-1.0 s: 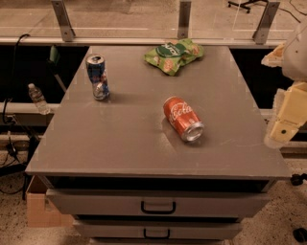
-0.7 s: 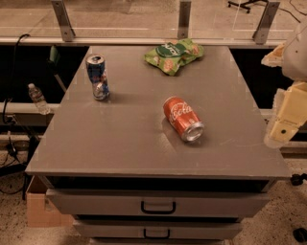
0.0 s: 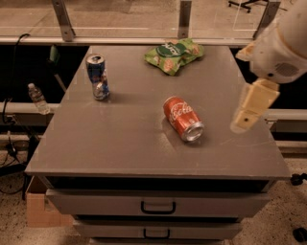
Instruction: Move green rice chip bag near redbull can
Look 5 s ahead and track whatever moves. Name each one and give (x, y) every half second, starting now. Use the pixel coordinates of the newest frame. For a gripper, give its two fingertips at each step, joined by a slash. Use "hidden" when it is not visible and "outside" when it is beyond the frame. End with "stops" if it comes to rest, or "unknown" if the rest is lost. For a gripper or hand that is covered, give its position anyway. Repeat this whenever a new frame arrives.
green rice chip bag: (174, 56) (174, 56) (174, 56) (174, 56) (174, 56) (174, 56) (174, 56) (174, 56) (171, 55) (168, 51) (158, 48)
robot gripper: (236, 129)/(237, 56) (202, 104)/(215, 39) (184, 89)/(203, 26) (174, 88)/(196, 32) (163, 81)/(185, 37) (152, 72)/(172, 42) (150, 69)/(169, 44) (153, 70)/(170, 43) (158, 68)/(173, 45) (161, 63)/(169, 50) (159, 53)/(164, 46)

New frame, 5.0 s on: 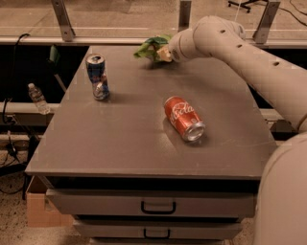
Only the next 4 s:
green rice chip bag: (158, 48) (138, 42) (120, 44) (118, 51) (117, 59) (117, 63) (118, 65) stops
robot gripper: (159, 53)/(164, 46) (142, 48)/(149, 36) (123, 51)/(129, 35) (122, 57)/(126, 42) (120, 63)/(124, 48) (119, 68)/(123, 53) (120, 80)/(127, 50) (130, 87)/(142, 41) (156, 77)/(177, 26)

